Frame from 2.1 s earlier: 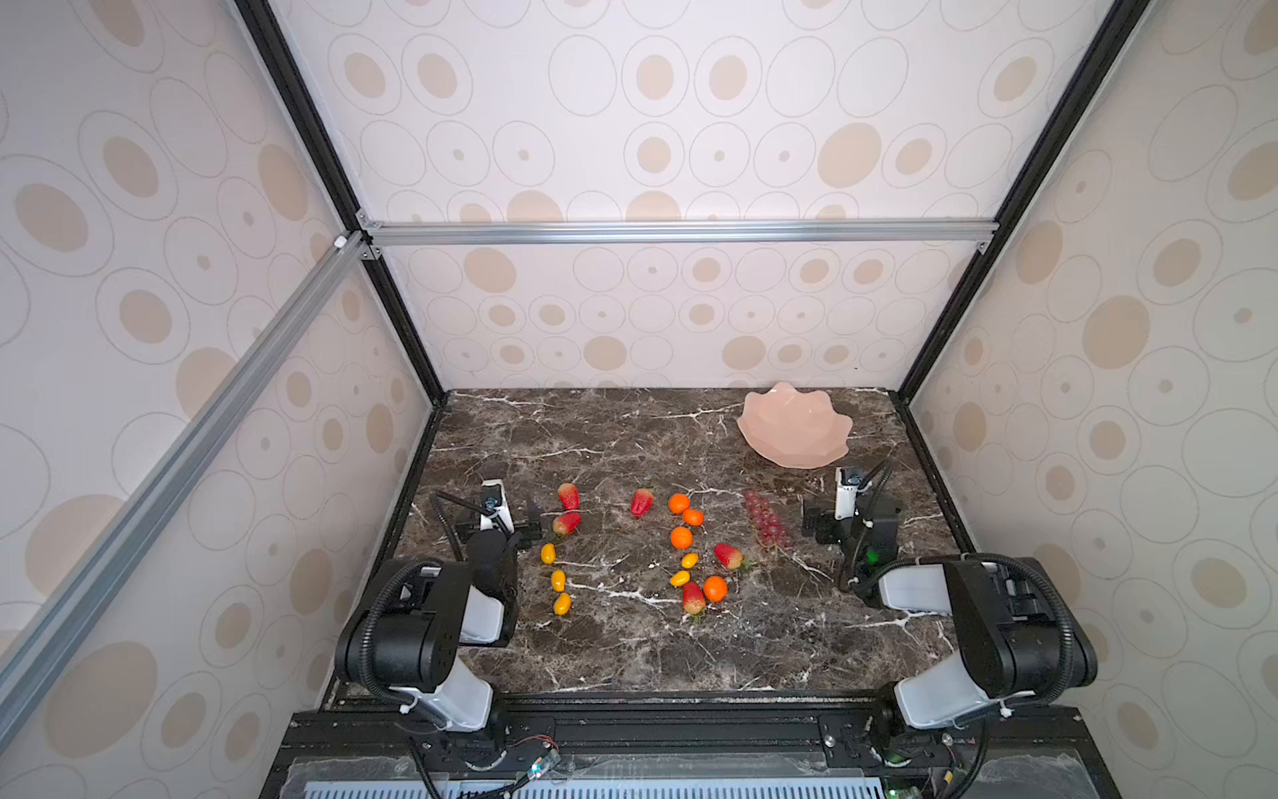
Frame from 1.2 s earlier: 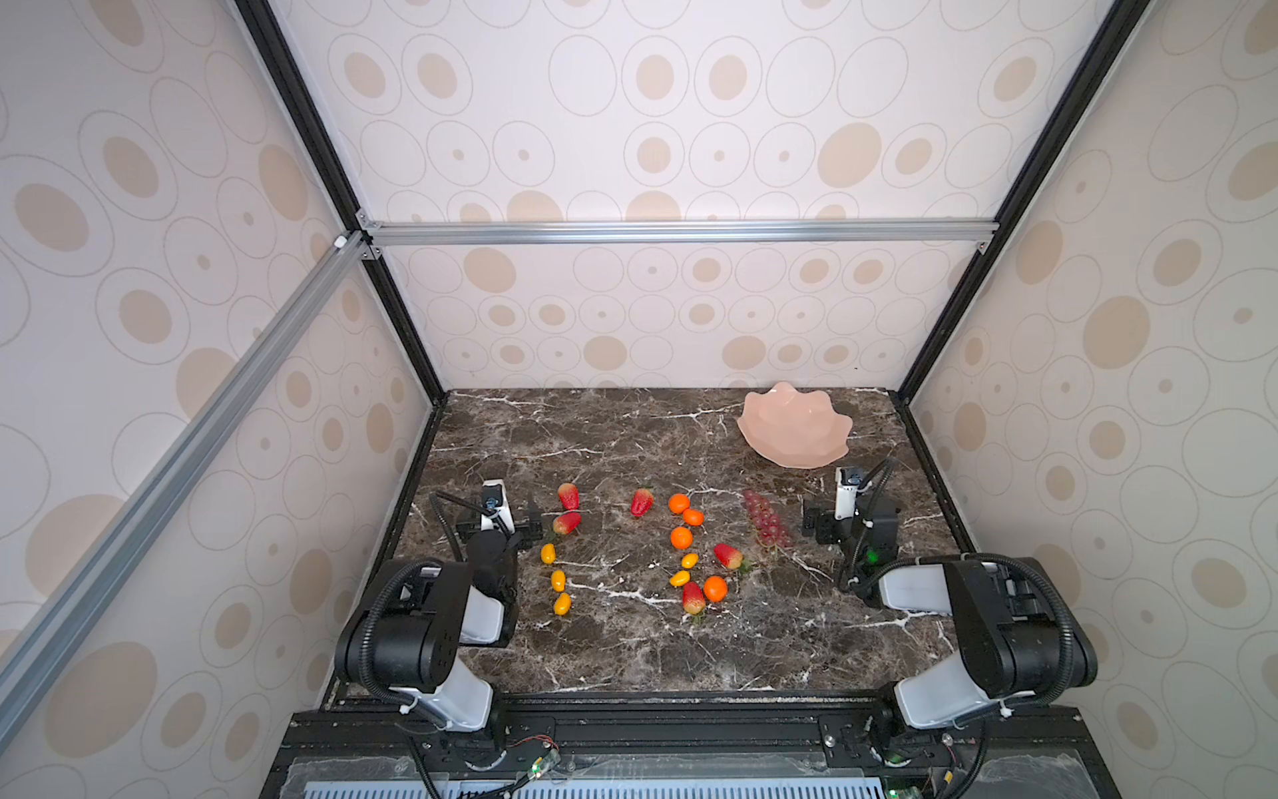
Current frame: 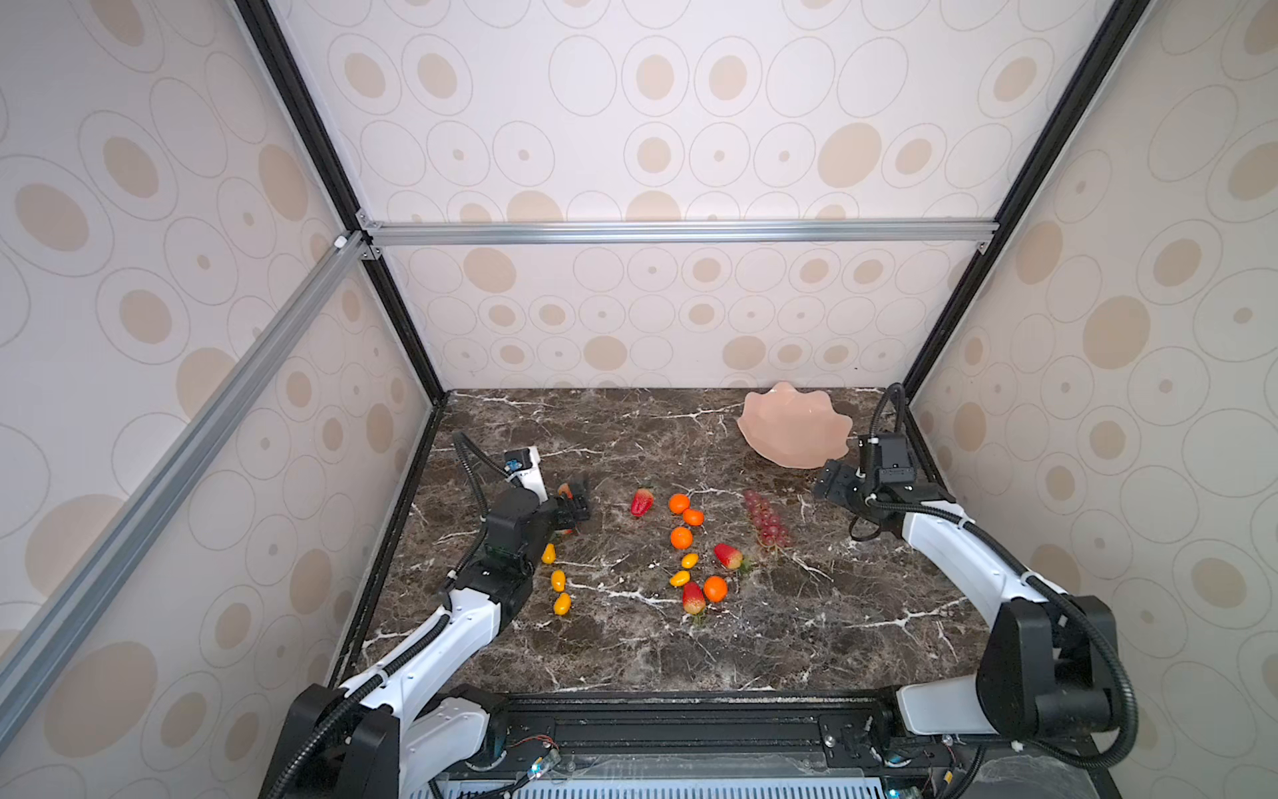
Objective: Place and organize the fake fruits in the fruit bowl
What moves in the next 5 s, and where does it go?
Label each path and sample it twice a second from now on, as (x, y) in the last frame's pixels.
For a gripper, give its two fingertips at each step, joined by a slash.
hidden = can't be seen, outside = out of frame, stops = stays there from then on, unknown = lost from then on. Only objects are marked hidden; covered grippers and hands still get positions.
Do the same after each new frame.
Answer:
pink scalloped fruit bowl: (795, 427) (795, 427) (795, 427) (795, 427) (790, 427) (779, 425) (763, 426) (708, 434) (688, 454) (684, 472) (680, 462)
robot's left gripper: (535, 482)/(584, 475) (656, 483)/(700, 500) (684, 483)/(727, 506) (682, 481)/(726, 504) (675, 485)/(720, 507) (663, 481)/(709, 501) (644, 475)/(694, 490) (632, 474)/(682, 487) stops
robot's right gripper: (824, 476)/(868, 499) (811, 470)/(839, 495) (804, 463)/(819, 485) (802, 458)/(813, 475) (804, 460)/(810, 470) (806, 461)/(807, 464) (791, 452)/(791, 453) (740, 460)/(740, 460) (727, 487)/(727, 488) (721, 506)/(722, 507) (715, 482)/(720, 491)

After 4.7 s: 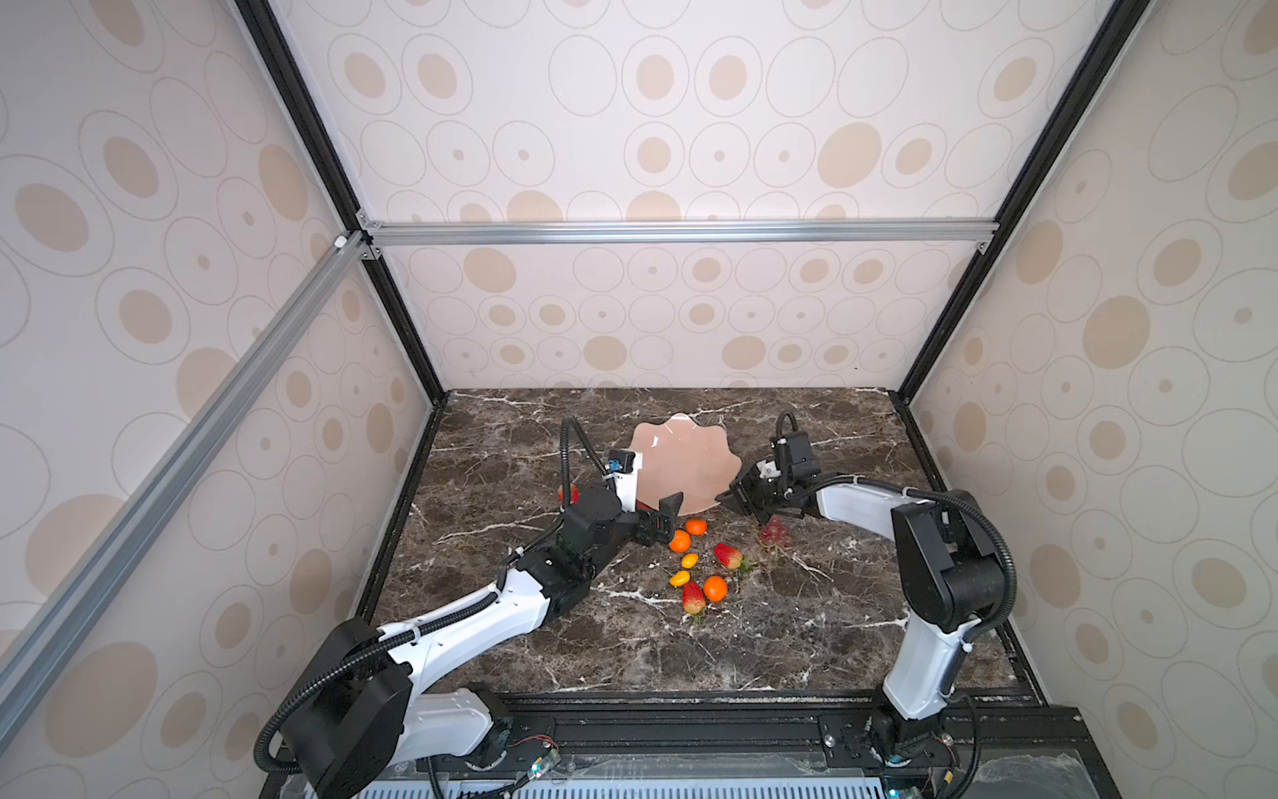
red grape bunch: (765, 519) (765, 519) (765, 519) (765, 519) (765, 519) (764, 519) (764, 519) (763, 519) (782, 526) (798, 510) (778, 479)
robot's left gripper: (631, 482)/(680, 495) (624, 479)/(673, 491) (664, 491)/(710, 510) (711, 529)/(754, 554) (717, 525)/(759, 549) (714, 525)/(757, 550) (713, 524)/(756, 550) (713, 522)/(757, 547) (714, 518)/(757, 543) (695, 495)/(741, 513) (638, 468)/(684, 473)
robot's right gripper: (718, 498)/(718, 498) (716, 476)/(725, 493) (764, 496)/(785, 508) (785, 565)/(802, 570) (772, 548)/(786, 551) (769, 554)/(779, 556) (772, 554)/(777, 555) (775, 549)/(777, 549) (795, 542)/(795, 542) (811, 512)/(811, 512) (793, 475)/(793, 475)

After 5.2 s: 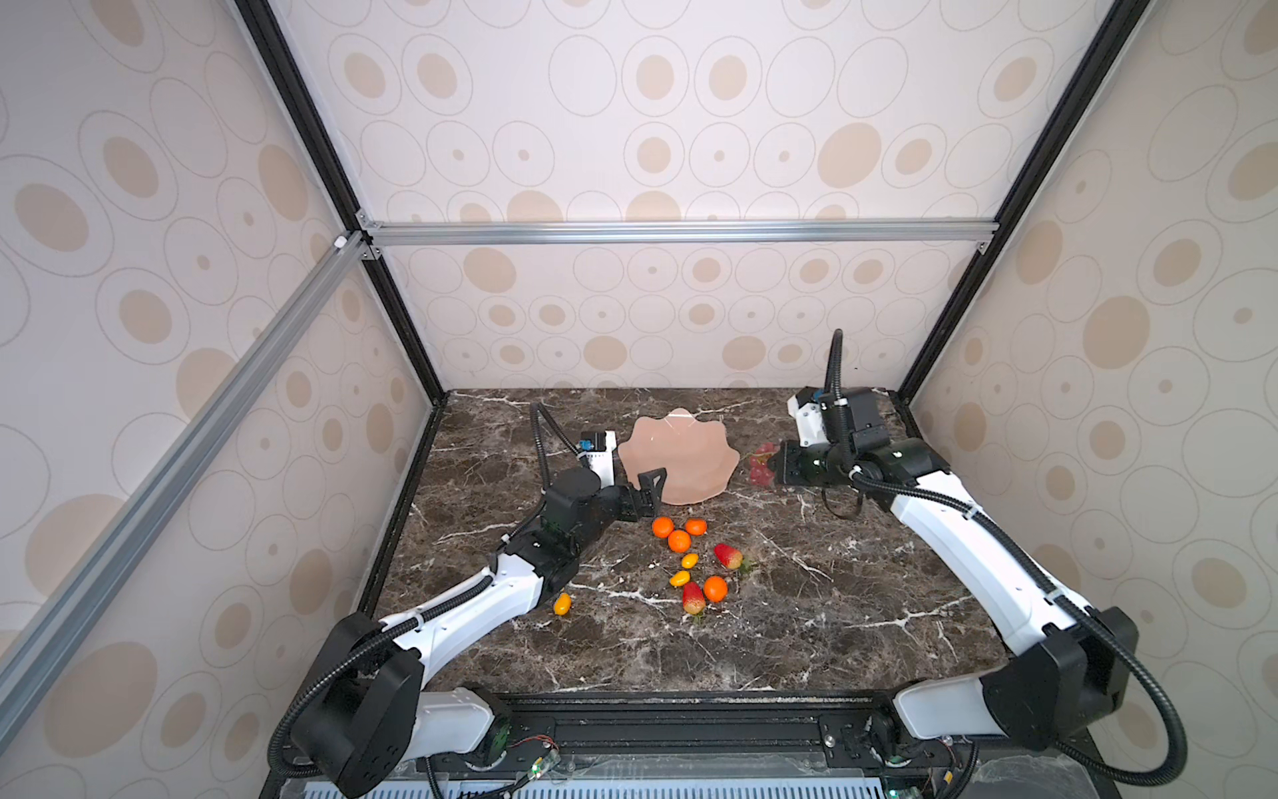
red grape bunch: (763, 467) (706, 452) (682, 446) (689, 461) stops
robot's left gripper: (618, 469)/(663, 470) (599, 482)/(643, 480) (596, 488)/(641, 485) (602, 497)/(645, 495) (626, 503)/(669, 504) (629, 502)/(672, 503) (626, 500)/(670, 501) (615, 496)/(661, 499) (624, 532)/(671, 543) (659, 558)/(702, 581) (658, 575)/(701, 601)
robot's right gripper: (771, 463)/(771, 463) (711, 442)/(711, 442) (680, 443)/(680, 443) (695, 457)/(695, 457) (717, 459)/(717, 459) (722, 460)/(722, 460) (716, 457)/(731, 458) (726, 457)/(749, 458) (728, 525)/(749, 523) (726, 576)/(748, 574) (724, 580)/(754, 581)

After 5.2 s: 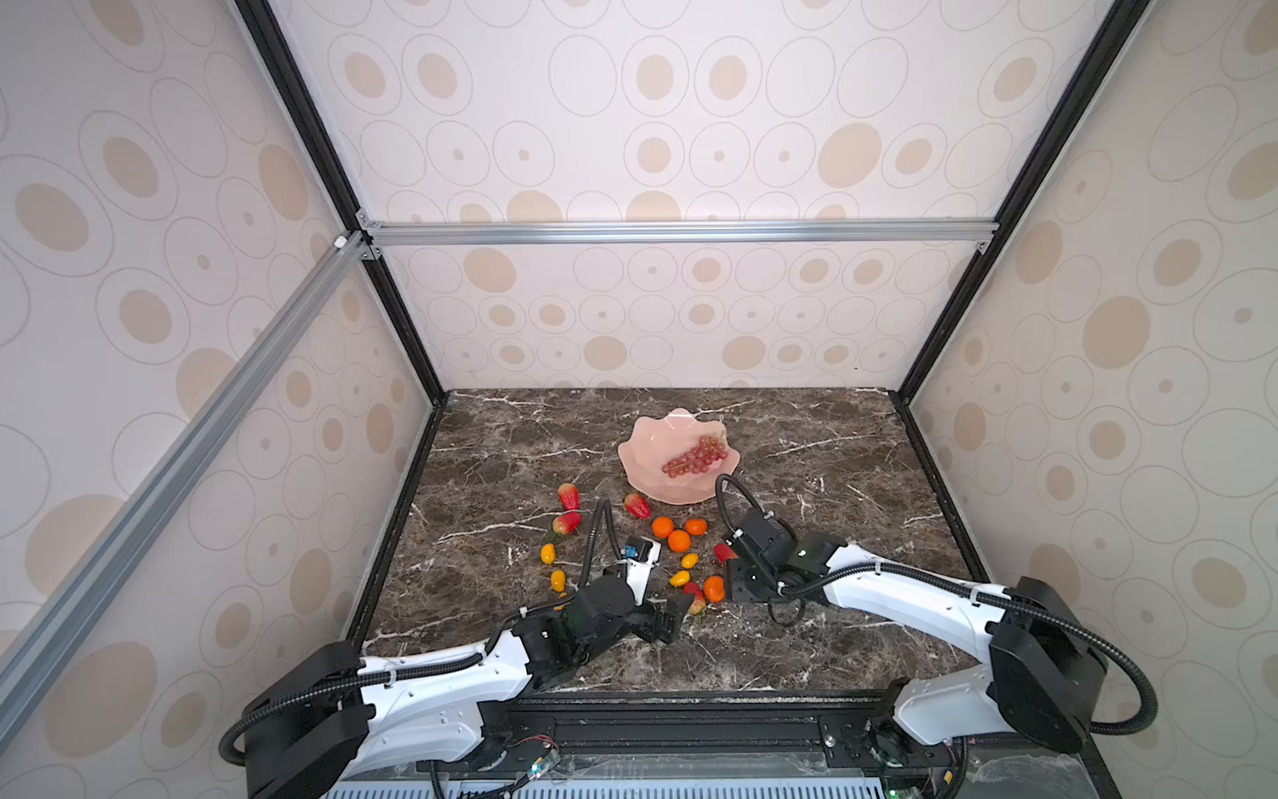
robot's left gripper: (647, 573)/(693, 597) (633, 569)/(679, 588) (631, 572)/(675, 589) (635, 576)/(678, 593) (639, 573)/(682, 590) (647, 566)/(690, 585) (656, 545)/(698, 564) (615, 510)/(660, 520) (607, 509)/(651, 512) (599, 501)/(641, 499) (604, 501)/(645, 500)
robot's right gripper: (723, 583)/(754, 584) (715, 578)/(747, 580) (702, 581)/(733, 581) (701, 587)/(730, 586) (703, 591)/(727, 589) (714, 591)/(734, 590) (723, 574)/(743, 575) (711, 517)/(730, 518) (691, 477)/(710, 477) (685, 471)/(703, 470) (681, 484)/(697, 482)

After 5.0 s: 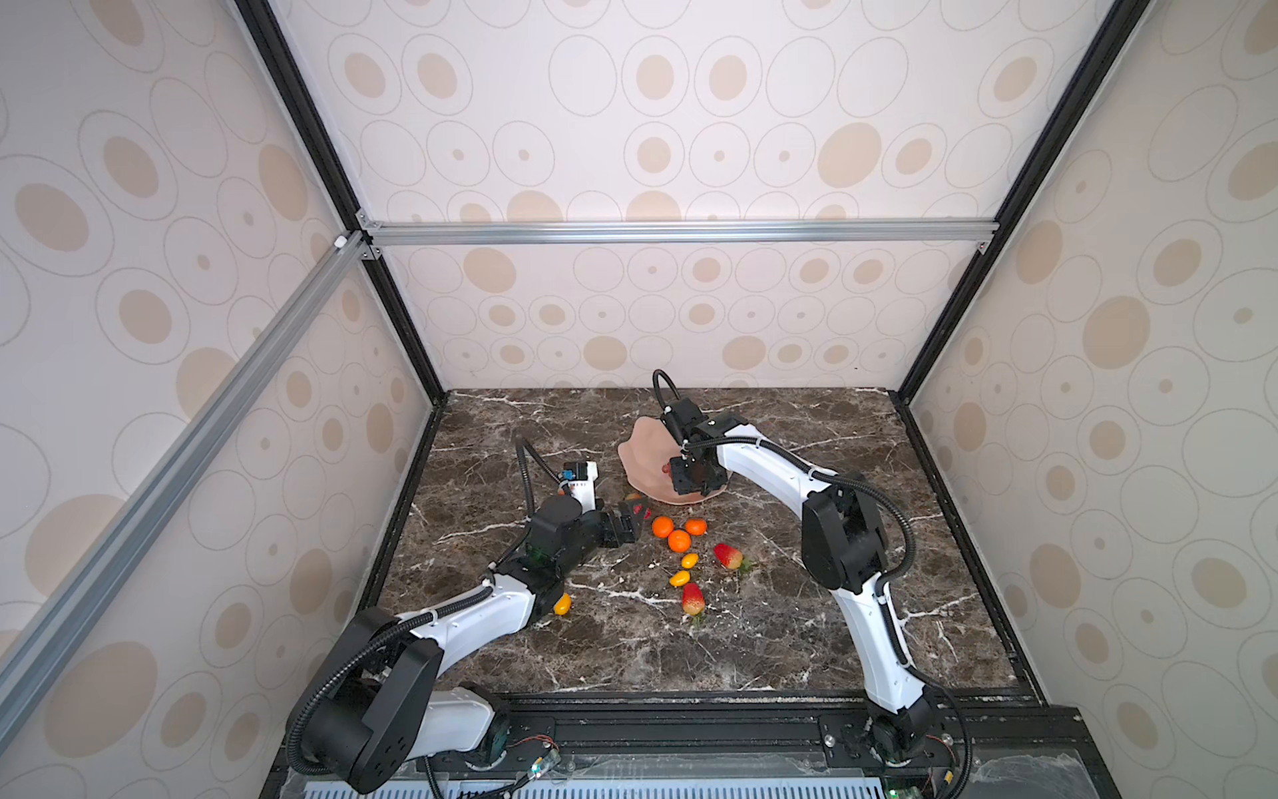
robot's left gripper: (603, 501)/(644, 500) (605, 501)/(646, 500) (596, 505)/(640, 505) (594, 537)/(640, 541) (602, 553)/(646, 559) (603, 552)/(646, 556) (603, 551)/(646, 555) (602, 551)/(646, 555) (602, 550)/(645, 554) (591, 542)/(636, 545) (597, 516)/(646, 522)
robot's right gripper: (681, 483)/(697, 481) (679, 487)/(699, 485) (676, 480)/(700, 478) (666, 513)/(689, 507) (664, 539)/(687, 533) (668, 544)/(691, 537) (664, 543)/(687, 536) (663, 542)/(685, 535) (664, 541)/(683, 535) (665, 539)/(682, 534) (675, 520)/(693, 516)

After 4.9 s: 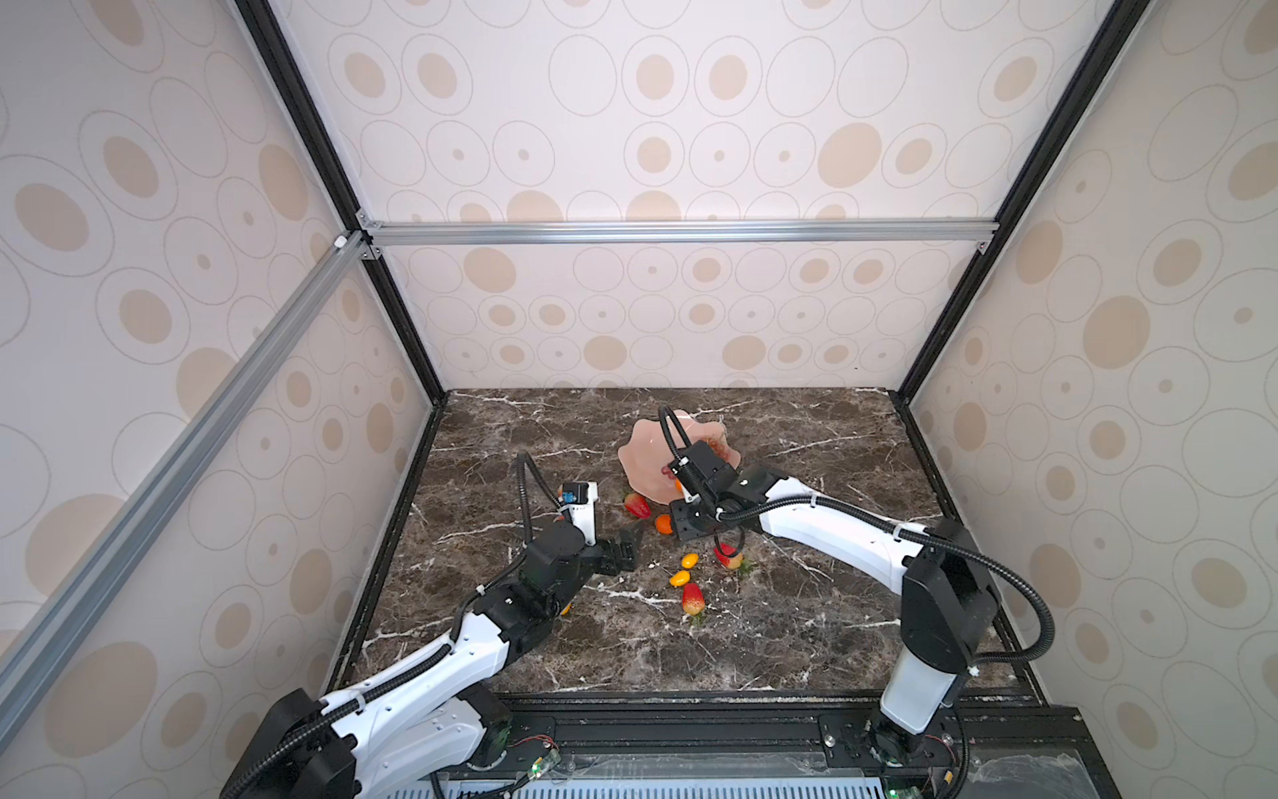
robot's left gripper: (595, 518)/(643, 524) (624, 502)/(670, 506) (641, 488)/(686, 490) (642, 476)/(684, 476) (637, 475)/(679, 475) (638, 478)/(679, 477) (631, 480)/(673, 482) (628, 508)/(672, 517) (645, 533)/(689, 547) stops
robot's right gripper: (672, 523)/(690, 519) (709, 495)/(728, 494) (704, 472)/(722, 471) (695, 471)/(712, 469) (692, 476)/(710, 474) (691, 476)/(713, 473) (693, 473)/(716, 470) (715, 513)/(740, 512) (699, 528)/(723, 526) (690, 532)/(715, 531) (684, 526)/(709, 526)

